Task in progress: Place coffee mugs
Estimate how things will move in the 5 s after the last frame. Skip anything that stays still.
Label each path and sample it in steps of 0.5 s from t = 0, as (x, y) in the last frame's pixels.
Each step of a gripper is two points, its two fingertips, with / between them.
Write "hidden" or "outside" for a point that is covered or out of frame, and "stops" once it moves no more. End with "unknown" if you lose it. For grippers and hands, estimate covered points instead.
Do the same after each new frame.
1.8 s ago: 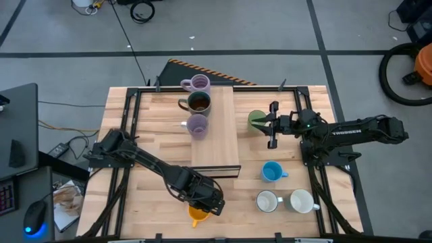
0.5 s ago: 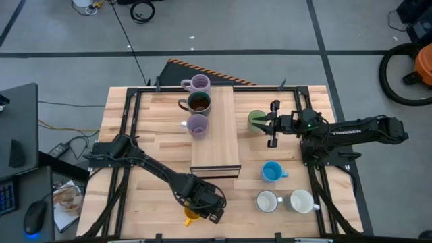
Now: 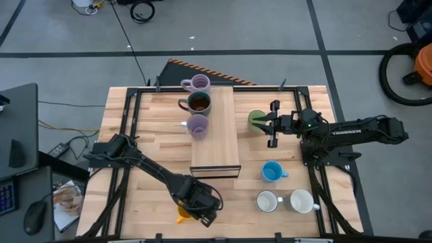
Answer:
yellow mug: (186, 210) (174, 201) (163, 189) (165, 173) (176, 156) (184, 142) hidden hidden hidden hidden hidden
robot's left gripper: (197, 215)/(197, 216) (181, 207)/(182, 208) (171, 202)/(171, 203) (165, 180)/(165, 181) (180, 159)/(180, 159) (192, 159)/(193, 160) (199, 161)/(200, 162) (201, 161)/(201, 162) stops

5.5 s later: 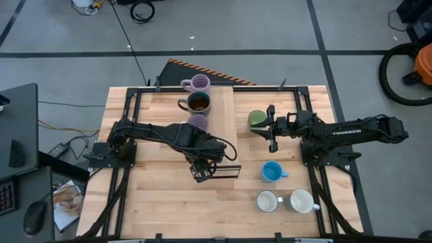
robot's left gripper: (200, 159)/(202, 164) (201, 156)/(203, 164) (198, 151)/(200, 159) (196, 142)/(198, 151) (199, 136)/(200, 141) (189, 135)/(190, 140) (174, 135)/(174, 141) (167, 133)/(167, 138) (168, 135)/(168, 140) (168, 133)/(169, 138) (167, 130)/(168, 135)
robot's right gripper: (251, 130)/(250, 126) (250, 131)/(250, 127) (250, 131)/(250, 127) (250, 131)/(250, 127) (251, 132)/(250, 128) (251, 132)/(250, 128) (248, 124)/(248, 121) (247, 123)/(248, 120) (257, 131)/(258, 123) (259, 130)/(259, 125) (260, 124)/(260, 123)

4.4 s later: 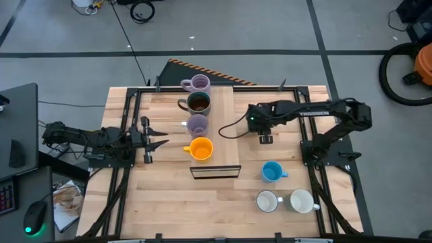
robot's right gripper: (259, 130)/(259, 124) (260, 126)/(260, 125) (252, 109)/(252, 107) (239, 99)/(239, 98) (230, 102)/(230, 101) (229, 100)/(229, 99) (228, 99)/(228, 98) (229, 97)/(229, 96) (228, 97)/(228, 93) (228, 95)/(228, 89) (227, 94)/(227, 87)

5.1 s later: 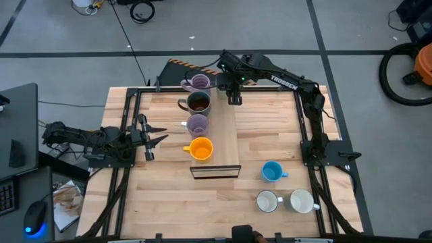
robot's right gripper: (227, 95)/(227, 86) (227, 96)/(226, 86) (226, 95)/(226, 84) (226, 101)/(226, 89) (237, 123)/(237, 113) (242, 142)/(242, 131) (254, 156)/(255, 146) (261, 170)/(263, 160) (268, 170)/(270, 162) (268, 177)/(270, 169) (269, 182)/(271, 173)

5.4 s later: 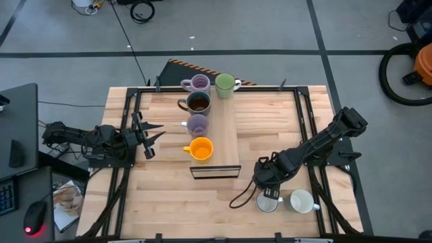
robot's right gripper: (270, 184)/(272, 176) (272, 183)/(273, 177) (272, 168)/(273, 167) (263, 139)/(263, 137) (251, 121)/(251, 119) (237, 117)/(236, 115) (231, 115)/(230, 113) (228, 113)/(227, 110) (228, 111)/(227, 107) (227, 114)/(226, 109) (226, 113)/(224, 104)

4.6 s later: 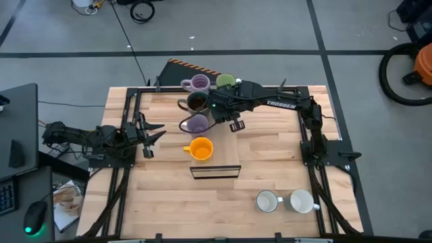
robot's left gripper: (164, 126)/(166, 130) (165, 126)/(166, 130) (165, 126)/(166, 131) (165, 126)/(166, 131) (164, 125)/(166, 130) (158, 120)/(160, 125) stops
robot's right gripper: (227, 113)/(226, 108) (225, 113)/(223, 104) (230, 117)/(229, 106) (237, 132)/(237, 121) (241, 156)/(242, 145) (246, 175)/(247, 164) (252, 195)/(253, 185) (261, 219)/(265, 209) (266, 214)/(268, 205) (267, 209)/(269, 204) (272, 196)/(272, 195)

